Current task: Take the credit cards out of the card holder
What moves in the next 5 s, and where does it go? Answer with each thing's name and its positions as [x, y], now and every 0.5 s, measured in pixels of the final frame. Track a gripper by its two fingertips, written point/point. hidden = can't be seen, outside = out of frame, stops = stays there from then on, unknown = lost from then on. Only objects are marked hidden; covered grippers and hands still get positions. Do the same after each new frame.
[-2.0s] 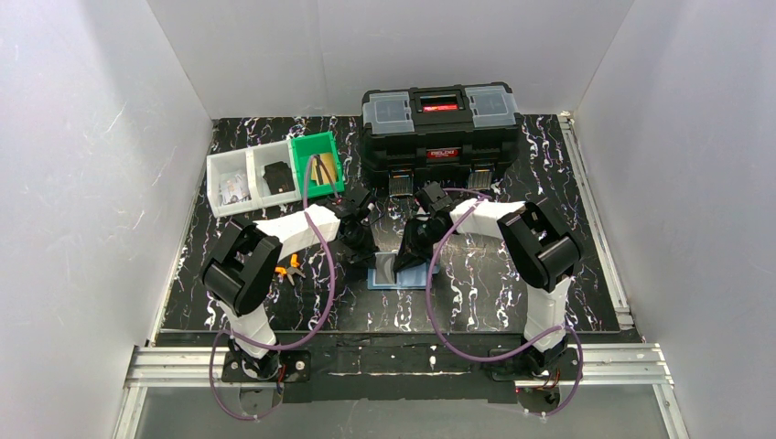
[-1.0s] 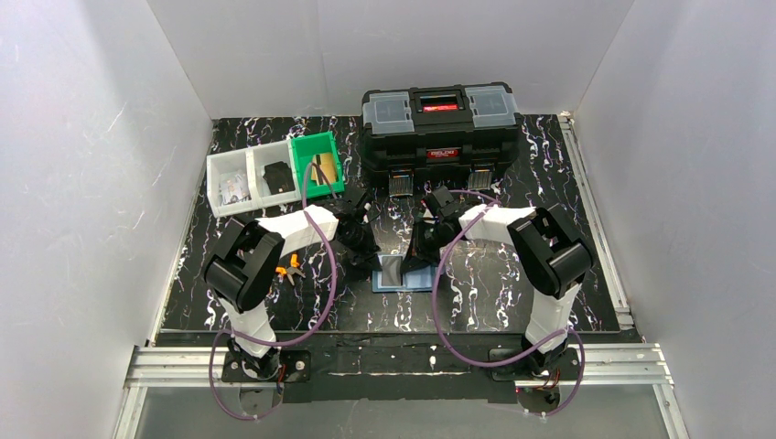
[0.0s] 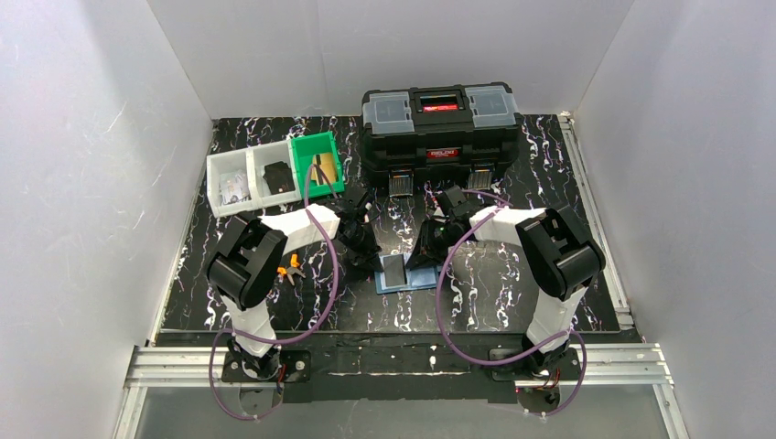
black card: [394, 270] [394, 270] [394, 270] [394, 270] [394, 270] [397, 270] [401, 269] [402, 269] [403, 269] [412, 267] [419, 262]
robot's right gripper: [407, 266]/[411, 267] [406, 268]/[408, 269] [407, 267]/[410, 270] [404, 264]/[407, 268] [403, 265]/[404, 266] [403, 266]/[403, 266] [412, 265]/[412, 265] [406, 264]/[410, 269] [408, 267]/[408, 267] [424, 262]/[424, 262] [425, 256]/[425, 256]

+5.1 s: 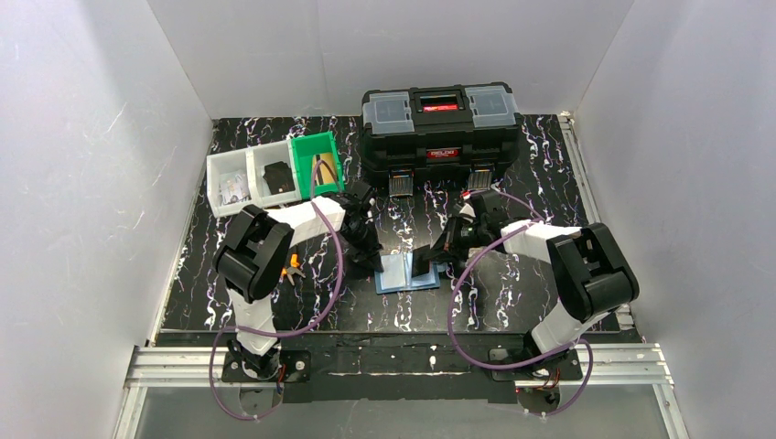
black card: [421, 261] [421, 251] [419, 242] [414, 232] [407, 223] [403, 220] [399, 223] hidden hidden hidden hidden
robot's left gripper: [379, 269]/[381, 269] [359, 248]/[389, 242] [362, 227]/[392, 217] [379, 226]/[402, 211] [392, 223]/[404, 212] [401, 212]/[402, 211] [377, 208]/[379, 207] [295, 183]/[297, 183] [271, 168]/[273, 168] [260, 163]/[277, 166] [261, 163]/[288, 164]
robot's right gripper: [425, 257]/[425, 257] [424, 248]/[424, 248] [423, 238]/[423, 238] [417, 224]/[417, 224] [410, 214]/[410, 214] [404, 211]/[405, 214] [405, 212]/[422, 229] [414, 227]/[435, 241] [416, 232]/[437, 246] [418, 232]/[440, 245] [420, 234]/[444, 247]

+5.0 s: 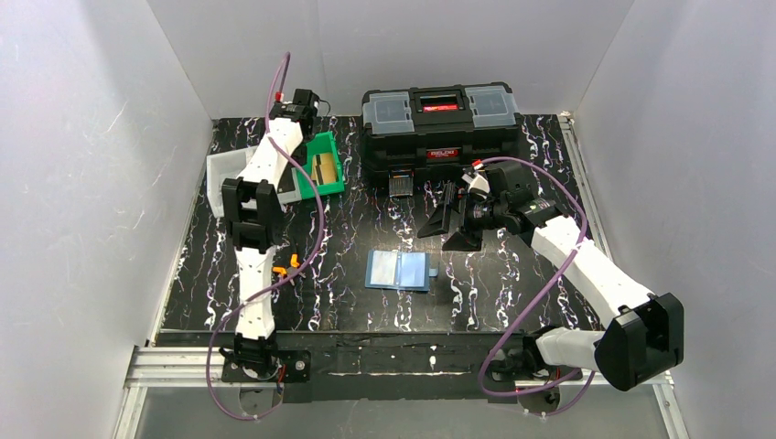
robot's left gripper: [258, 163]/[283, 166] [282, 191]/[311, 185] [306, 228]/[333, 218] [305, 234]/[331, 222] [312, 245]/[337, 235] [351, 268]/[365, 264] [363, 273]/[373, 270] [364, 271]/[374, 269] [367, 272]/[375, 271] [369, 273]/[372, 273] [382, 278]/[383, 278]
robot's right gripper: [419, 233]/[441, 246] [411, 243]/[439, 253] [379, 261]/[410, 263] [378, 268]/[402, 266] [386, 272]/[392, 271] [391, 273]/[391, 273] stops

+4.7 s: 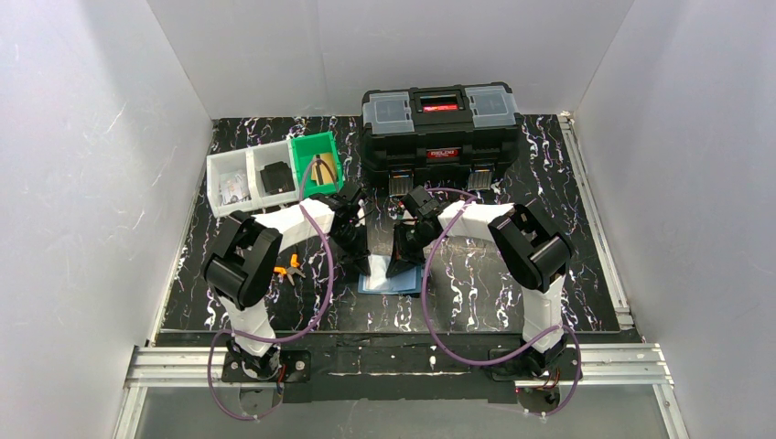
robot's left gripper: [369, 273]/[372, 273] [382, 278]/[384, 277] [378, 276]/[380, 275] [382, 272]/[383, 272] [388, 271]/[389, 271] [398, 270]/[400, 270] [402, 272]/[403, 272] [404, 271]/[405, 270] [405, 263]/[413, 262] [385, 249]/[396, 247] [358, 262]/[360, 262]
robot's right gripper: [388, 276]/[388, 276] [388, 276]/[388, 276] [389, 271]/[396, 272] [402, 260]/[418, 262] [420, 274]/[442, 276] [415, 269]/[423, 271] [410, 260]/[418, 261] [418, 245]/[430, 248] [423, 237]/[437, 240] [417, 238]/[431, 242] [390, 250]/[403, 255]

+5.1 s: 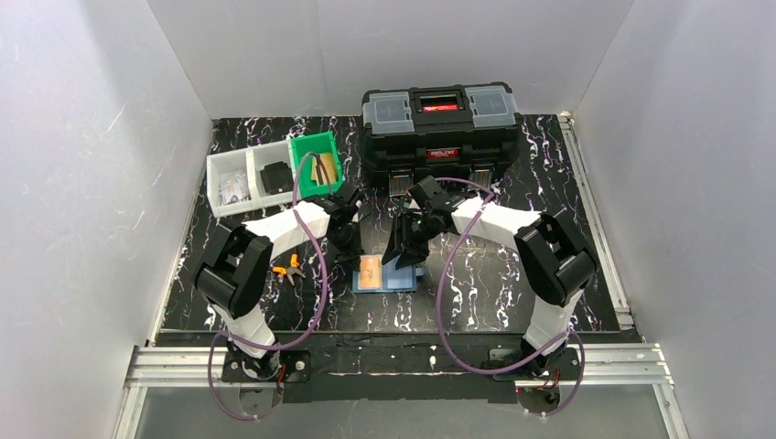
blue card holder: [384, 273] [392, 275] [394, 275] [394, 275] [395, 275] stops
orange card: [370, 272] [378, 274] [380, 274] [380, 274] [382, 274] [385, 273] [385, 273] [382, 273] [382, 273] [384, 274] [390, 274]
robot's left gripper: [358, 268]/[359, 268] [366, 273]/[367, 272] [366, 273]/[368, 272] [366, 273]/[368, 273] [367, 273]/[368, 273] [367, 273]/[369, 273] [367, 274]/[369, 273] stops
robot's right gripper: [383, 261]/[395, 266] [383, 266]/[393, 270] [389, 274]/[393, 276] [387, 276]/[389, 277] [388, 276]/[388, 276] [398, 273]/[398, 273] [394, 271]/[398, 274] [392, 272]/[396, 274] [392, 272]/[395, 274] [393, 271]/[394, 272] [400, 269]/[400, 269]

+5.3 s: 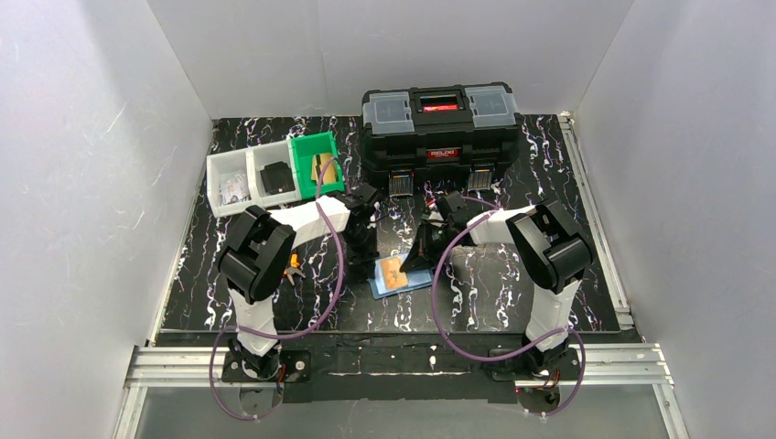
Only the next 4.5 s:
orange card: [394, 273] [396, 273] [403, 270] [409, 269] [413, 269] [416, 268] [416, 267] [417, 264] [417, 257] [416, 253]
robot's left gripper: [371, 278]/[373, 278] [371, 278]/[373, 278] [371, 278]/[373, 278] [372, 276]/[373, 276] [372, 275]/[373, 275] [369, 271]/[373, 271] [366, 249]/[390, 245] [375, 249]/[398, 241] [386, 243]/[406, 232] [393, 245]/[409, 229]
robot's right gripper: [402, 269]/[402, 269] [406, 267]/[406, 267] [412, 266]/[412, 266] [421, 263]/[421, 263] [423, 262]/[423, 262] [427, 262]/[427, 262] [425, 262]/[425, 262] [425, 254]/[425, 254] [424, 247]/[424, 247] [423, 230]/[423, 230]

